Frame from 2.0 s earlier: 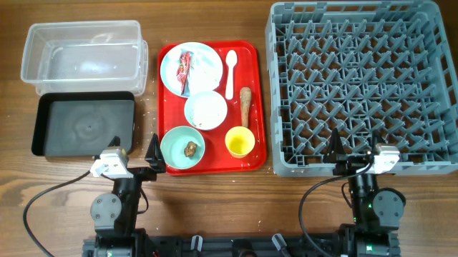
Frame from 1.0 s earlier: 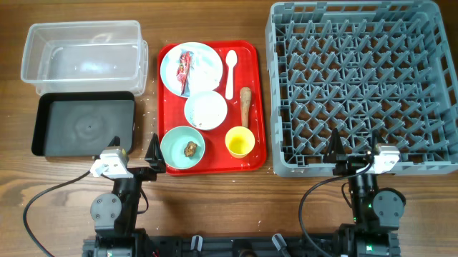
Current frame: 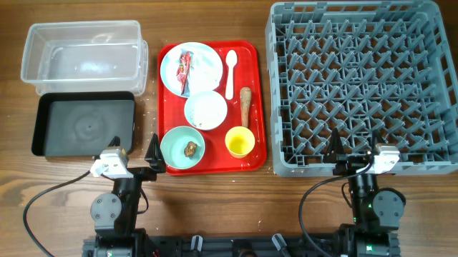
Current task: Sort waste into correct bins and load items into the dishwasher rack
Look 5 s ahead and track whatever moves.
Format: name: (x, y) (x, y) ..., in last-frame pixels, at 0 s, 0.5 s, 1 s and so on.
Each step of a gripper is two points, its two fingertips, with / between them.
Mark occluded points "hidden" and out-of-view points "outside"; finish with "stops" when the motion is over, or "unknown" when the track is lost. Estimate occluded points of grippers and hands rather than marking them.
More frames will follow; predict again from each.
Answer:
red wrapper: (184, 71) (184, 71) (184, 71) (184, 71) (184, 72) (184, 72) (183, 73) (186, 80) (180, 70) (120, 54) (105, 59)
crumpled white napkin: (200, 74) (200, 74) (200, 74) (200, 74) (200, 74) (200, 75) (200, 76) (200, 82) (193, 69) (128, 53) (110, 53)
robot's left gripper: (119, 137)/(154, 135) (118, 137)/(154, 135) (117, 130)/(154, 131) (112, 85)/(152, 85) (156, 34)/(193, 30) (174, 47)/(205, 47) (178, 49)/(207, 56) (180, 69)/(198, 73) (185, 55)/(185, 55) (100, 21)/(102, 20) (90, 46)/(122, 31)
robot's right gripper: (335, 129)/(372, 130) (336, 128)/(371, 131) (326, 129)/(360, 124) (331, 91)/(370, 85) (328, 81)/(365, 79) (323, 84)/(357, 87) (322, 84)/(356, 88) (322, 85)/(356, 88) (322, 84)/(356, 87) (323, 82)/(357, 85) (323, 80)/(357, 83)

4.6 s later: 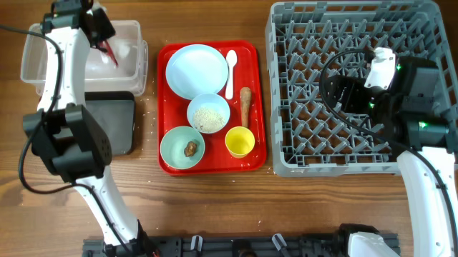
red wrapper: (108, 51) (104, 61) (101, 71) stops
crumpled white napkin: (114, 50) (109, 54) (103, 57) stops
green bowl: (182, 147) (182, 147) (182, 147) (182, 147) (181, 147) (173, 139) (138, 115) (109, 98) (106, 91) (122, 99) (152, 131)
brown food scrap: (190, 149) (190, 149) (190, 149) (190, 149) (190, 150) (180, 148) hidden hidden (111, 121) (123, 136) hidden
robot's left gripper: (92, 34)/(108, 27) (94, 55)/(127, 39) (143, 107)/(182, 101) (179, 138)/(200, 136) (199, 148)/(201, 148) (199, 144)/(199, 144) (136, 96)/(136, 96) (98, 85)/(98, 85) (90, 78)/(90, 78) (126, 85)/(126, 85) (177, 126)/(177, 126)

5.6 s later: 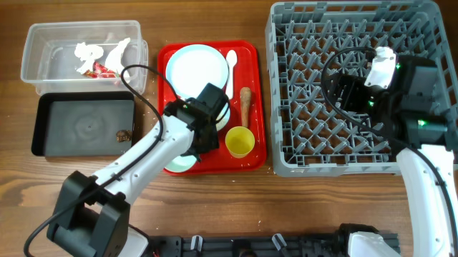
light blue bowl: (208, 114) (208, 114) (208, 114) (208, 114) (208, 114) (201, 114) (171, 109) (141, 104) (124, 105) (107, 105) (93, 100)
white rice: (208, 119) (208, 119) (208, 119) (208, 119) (208, 119) (201, 119) (170, 114) (139, 109) (120, 117) (100, 126) (94, 127)
robot's left gripper: (198, 146)/(199, 146) (192, 145)/(205, 143) (215, 99)/(233, 102) (224, 115)/(231, 117) (225, 121)/(227, 122) (225, 121)/(225, 121) (227, 100)/(227, 100) (155, 90)/(155, 90) (114, 93)/(114, 93) (103, 93)/(103, 93) (78, 91)/(78, 90)

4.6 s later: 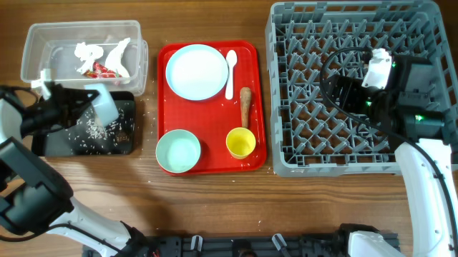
light blue bowl: (103, 105) (90, 99) (81, 95) (100, 97) (147, 96) (179, 110) (204, 121) stops
white rice: (99, 126) (93, 127) (89, 128) stops
yellow cup: (240, 143) (240, 143) (240, 143) (240, 143) (240, 143) (240, 143) (240, 143) (241, 142) (244, 137) (247, 131) (243, 108)
robot's left gripper: (98, 92)/(98, 92) (73, 89)/(73, 89) (65, 85)/(65, 85) (74, 86)/(74, 86) (140, 83)/(140, 83) (218, 116)/(218, 116) (206, 117)/(222, 120) (220, 107)/(242, 110) (228, 136)/(243, 138) (239, 133)/(239, 133) (227, 110)/(227, 110)
robot's right gripper: (321, 84)/(354, 89) (321, 84)/(354, 89) (321, 84)/(354, 89) (321, 84)/(354, 89) (321, 83)/(354, 90) (321, 83)/(354, 90) (321, 83)/(353, 90) (321, 83)/(353, 90) (321, 83)/(353, 90) (322, 81)/(352, 92) (308, 75)/(333, 79)

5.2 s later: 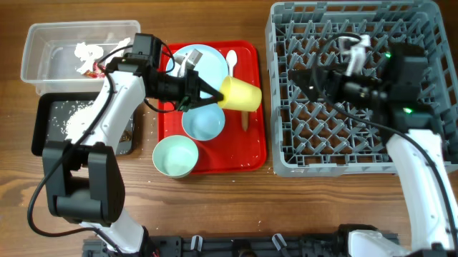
yellow cup: (240, 94) (240, 84) (237, 83) (238, 84) (238, 84) (250, 73) (281, 82) (300, 118) (307, 138) (303, 147) (296, 151)
robot's left gripper: (223, 98)/(223, 98) (224, 87)/(224, 87) (223, 86)/(223, 86) (225, 87)/(225, 87) (225, 87)/(225, 87) (226, 88)/(225, 86) (217, 95)/(219, 94) (192, 104)/(200, 102) (186, 105)/(194, 103) stops
robot's right gripper: (290, 75)/(311, 70) (257, 87)/(263, 71) (243, 94)/(246, 80) (241, 93)/(244, 79) (241, 91)/(244, 81) (256, 79)/(260, 72) (281, 82)/(296, 86) (301, 112)/(323, 115) (303, 130)/(326, 133) (295, 138)/(324, 141) (284, 99)/(314, 103)

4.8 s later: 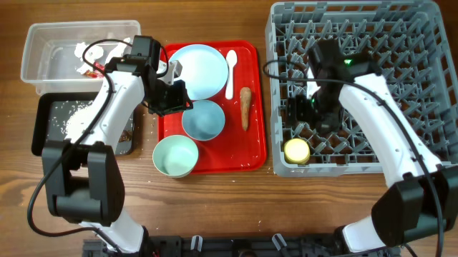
carrot: (245, 108) (245, 108) (245, 108) (245, 108) (245, 108) (245, 108) (242, 110) (204, 103) (116, 97) (97, 120) (101, 137)
robot's left gripper: (185, 108)/(192, 107) (181, 97)/(190, 96) (185, 93)/(196, 91) (208, 87)/(227, 84) (235, 86)/(255, 84) (238, 98)/(257, 99) (245, 99)/(247, 99) (222, 81)/(225, 80) (101, 84)/(105, 82) (84, 125)/(86, 122) (86, 135)/(94, 120)
robot's right gripper: (287, 125)/(317, 129) (288, 84)/(319, 88) (275, 81)/(306, 81) (284, 72)/(325, 78) (324, 60)/(364, 74) (324, 63)/(365, 77) stops

